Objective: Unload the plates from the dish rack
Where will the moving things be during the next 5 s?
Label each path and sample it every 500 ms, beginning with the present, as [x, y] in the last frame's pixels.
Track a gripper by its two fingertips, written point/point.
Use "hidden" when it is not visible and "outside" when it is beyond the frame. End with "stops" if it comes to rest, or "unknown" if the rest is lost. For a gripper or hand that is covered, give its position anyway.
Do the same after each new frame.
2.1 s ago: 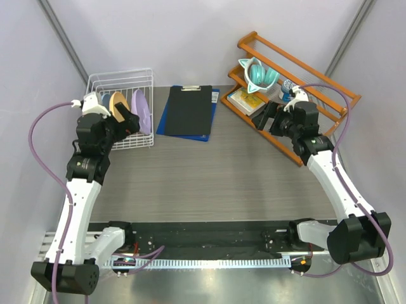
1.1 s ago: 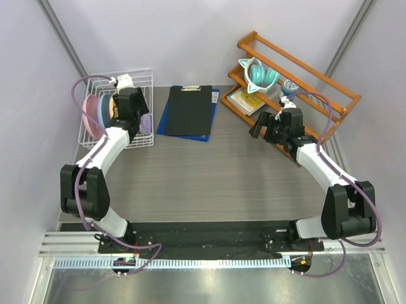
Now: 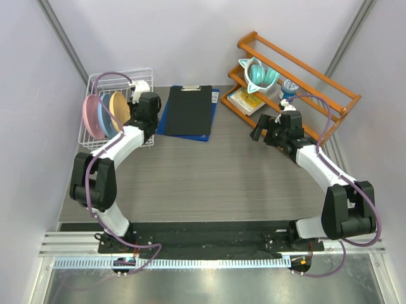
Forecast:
purple plate: hidden [148, 101] [165, 105] [186, 129] [194, 140] [221, 154] [223, 166] stops
orange plate: [121, 114] [122, 115] [122, 115] [122, 115] [122, 115] [122, 115] [122, 115] hidden [124, 115] [124, 112] [134, 104]
robot's left gripper: [133, 112]/[134, 112] [124, 99]/[124, 99] [147, 111]/[148, 111] [168, 134]/[169, 134] [161, 141]/[176, 138] [127, 134]/[151, 128] [104, 132]/[126, 123] [105, 118]/[124, 111] [116, 111]/[119, 110] [110, 111]/[111, 111] [109, 99]/[110, 99]
robot's right gripper: [251, 134]/[270, 139] [252, 134]/[271, 139] [221, 138]/[237, 139] [206, 140]/[221, 141] [214, 142]/[215, 143] [242, 162]/[242, 162] [241, 164]/[254, 166] [247, 156]/[263, 158] [248, 159]/[263, 161] [248, 158]/[263, 161] [241, 150]/[257, 152]

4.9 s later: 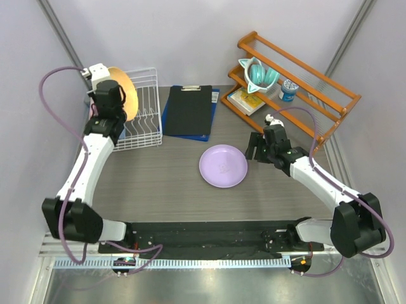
orange plate: [121, 94] [176, 136] [191, 141] [198, 148] [217, 158] [225, 164] stops
blue plate: [115, 117] [115, 117] [115, 117] [115, 117] [115, 117] [115, 117] [115, 117] hidden hidden [112, 98] [143, 111]
robot's left gripper: [104, 99]/[104, 99] [154, 136]/[154, 135] [171, 141]/[172, 141] [165, 146]/[180, 142] [135, 143]/[156, 136] [116, 142]/[139, 133] [97, 132]/[118, 121] [106, 124]/[118, 119] [106, 122]/[106, 122] [102, 112]/[103, 112] [134, 123]/[134, 123]
robot's right gripper: [246, 154]/[262, 156] [217, 144]/[230, 145] [209, 146]/[221, 148] [219, 150]/[219, 150] [245, 162]/[246, 162] [241, 168]/[248, 170] [246, 154]/[262, 157] [246, 158]/[263, 160] [245, 157]/[261, 160] [245, 155]/[262, 158] [233, 153]/[248, 155]

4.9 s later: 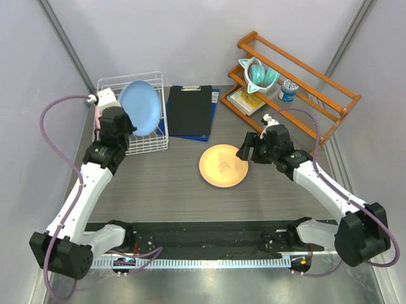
blue plate: [140, 108] [174, 131] [200, 147] [215, 146] [228, 154] [225, 161] stops
pink plate: [107, 122] [107, 122] [107, 122] [107, 122] [107, 122] [107, 122] [107, 122] [107, 122] hidden hidden [108, 106]
robot's left gripper: [125, 119]/[125, 119] [171, 146]/[171, 146] [178, 155]/[178, 155] [155, 148]/[173, 144] [122, 141]/[145, 133] [119, 142]/[143, 133] [104, 141]/[127, 130] [94, 133]/[114, 124] [96, 130]/[99, 128] [97, 129]/[97, 129] [81, 115]/[81, 115]
robot's right gripper: [237, 154]/[252, 156] [216, 151]/[229, 153] [216, 153]/[216, 153] [235, 152]/[236, 152] [248, 161]/[249, 161] [237, 165]/[250, 168] [245, 159]/[262, 162] [242, 164]/[259, 166] [238, 165]/[255, 167] [238, 164]/[254, 165] [238, 162]/[255, 163]

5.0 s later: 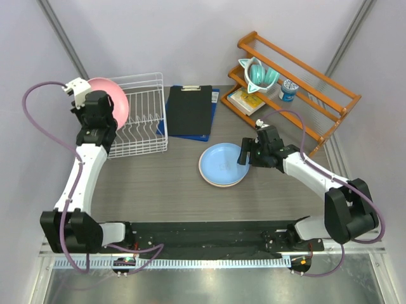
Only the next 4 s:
pink plate: [106, 105] [155, 128] [195, 150] [200, 159] [214, 160] [222, 159] [224, 161] stops
robot's left gripper: [81, 115]/[81, 115] [122, 127]/[122, 127] [169, 149]/[169, 149] [176, 158]/[176, 158] [161, 153]/[178, 150] [152, 156]/[171, 153] [149, 157]/[170, 153] [139, 155]/[162, 150] [125, 146]/[150, 140]
robot's right gripper: [238, 162]/[255, 163] [233, 155]/[249, 156] [218, 155]/[233, 155] [220, 157]/[221, 157] [233, 158]/[235, 158] [248, 156]/[249, 156] [238, 159]/[250, 161] [254, 146]/[276, 153] [276, 158]/[297, 166]

